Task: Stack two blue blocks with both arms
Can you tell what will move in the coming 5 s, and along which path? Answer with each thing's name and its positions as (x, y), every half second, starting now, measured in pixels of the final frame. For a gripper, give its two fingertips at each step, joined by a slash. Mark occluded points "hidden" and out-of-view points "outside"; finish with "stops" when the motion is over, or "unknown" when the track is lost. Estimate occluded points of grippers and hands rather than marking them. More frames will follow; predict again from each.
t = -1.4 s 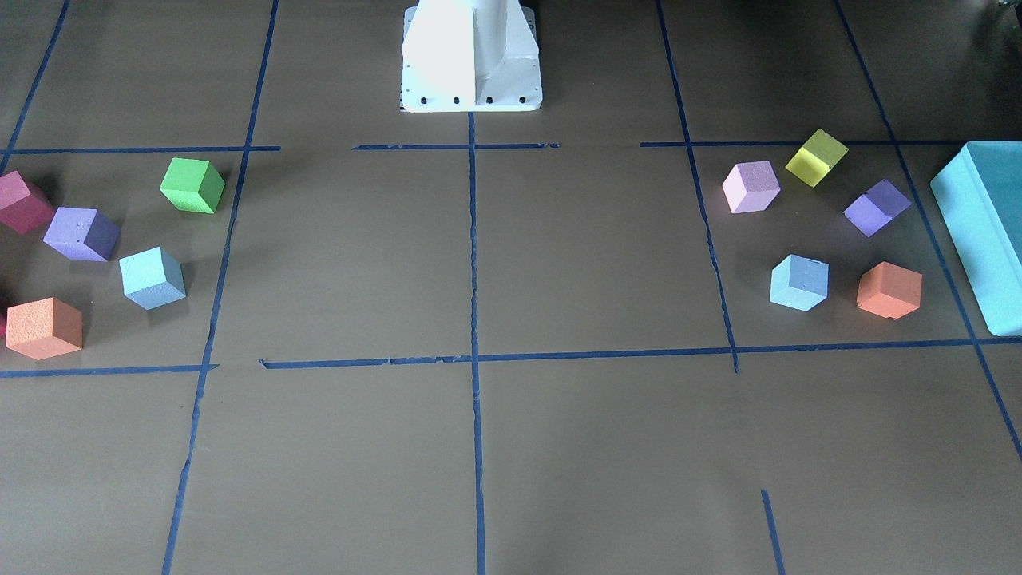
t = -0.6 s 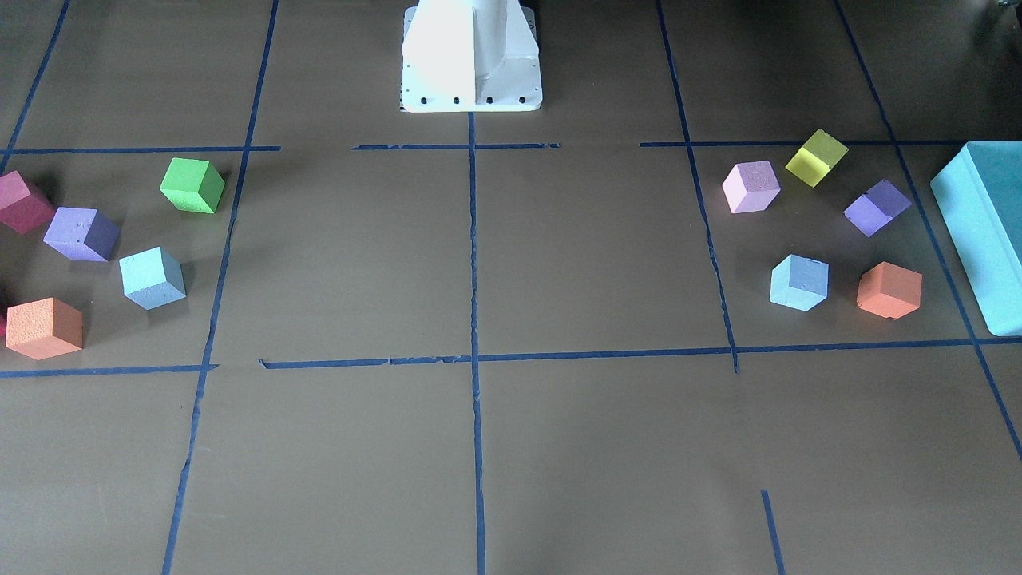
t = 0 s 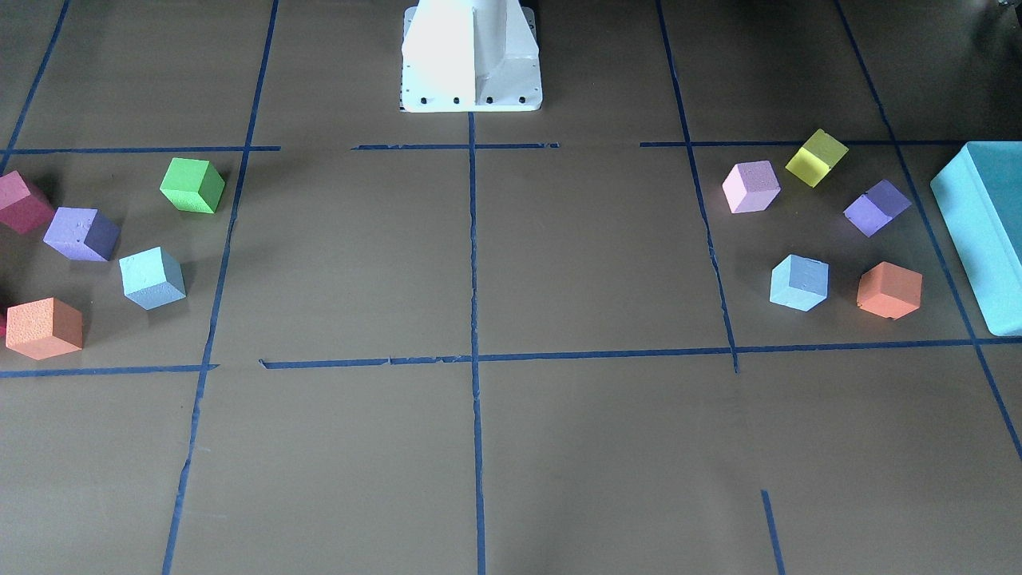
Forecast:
robot's right gripper: outside outside outside outside (117, 264)/(51, 280) (158, 278)/(98, 295) (166, 276)/(107, 295) (178, 272)/(121, 290) (181, 270)/(125, 287) (171, 277)/(137, 288) (184, 272)/(149, 281)

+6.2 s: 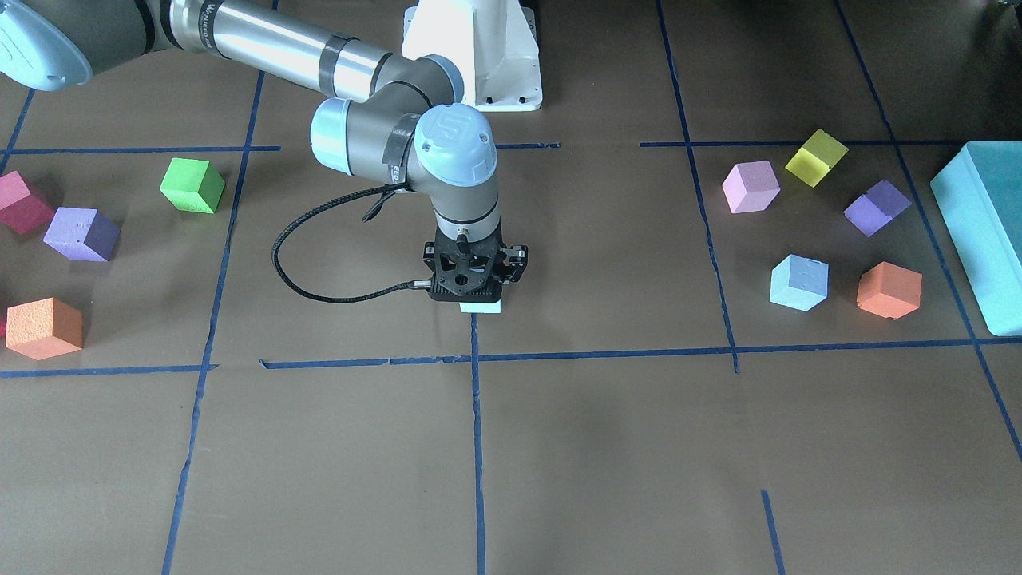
robot's left gripper: outside outside outside outside outside outside (1011, 220)/(942, 204) (878, 282)/(817, 266) (849, 299)/(794, 284) (837, 294)/(784, 279) (821, 287)/(769, 272)
robot's right gripper: (497, 290)/(465, 289) (503, 289)/(471, 288) (494, 293)/(462, 291) (504, 291)/(450, 289) (503, 259)/(442, 255) (460, 199)/(390, 195) (272, 225)/(189, 231) (110, 273)/(24, 288) (43, 280)/outside (26, 278)/outside (9, 278)/outside

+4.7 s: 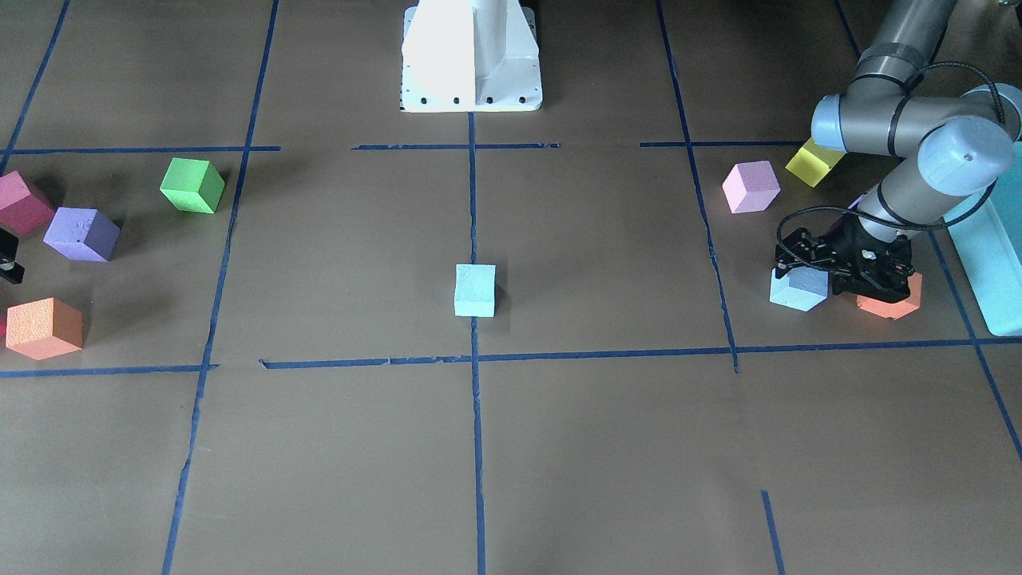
light blue block: (798, 283) (794, 282) (768, 276) (696, 261) (622, 246) (518, 250) (479, 256) (475, 265) (475, 271) stops
robot's left gripper: (831, 291)/(779, 276) (819, 287)/(769, 271) (808, 279)/(776, 268) (778, 265)/(744, 256) (643, 242)/(606, 236) (513, 240)/(477, 236) (492, 259)/(456, 255) (491, 266)/(457, 263) (493, 269)/(458, 266) stops
robot's right gripper: (18, 277)/outside (7, 279)/outside outside outside outside outside stops

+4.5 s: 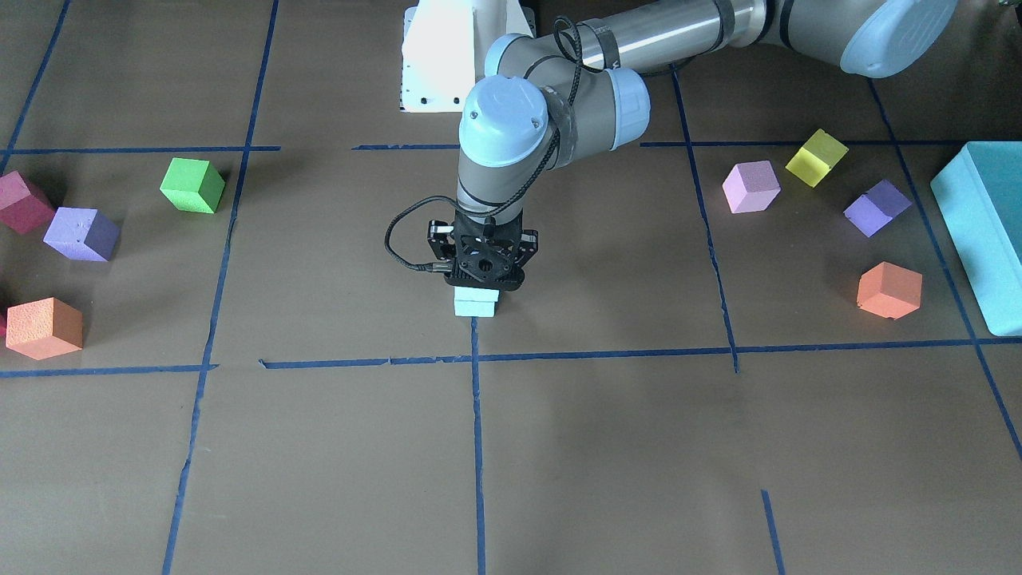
robot's left gripper: (494, 273)/(459, 270) (497, 275)/(452, 270) (504, 274)/(443, 266) (535, 258)/(468, 252) (687, 211)/(617, 201) (907, 211)/(833, 199) outside outside outside outside outside

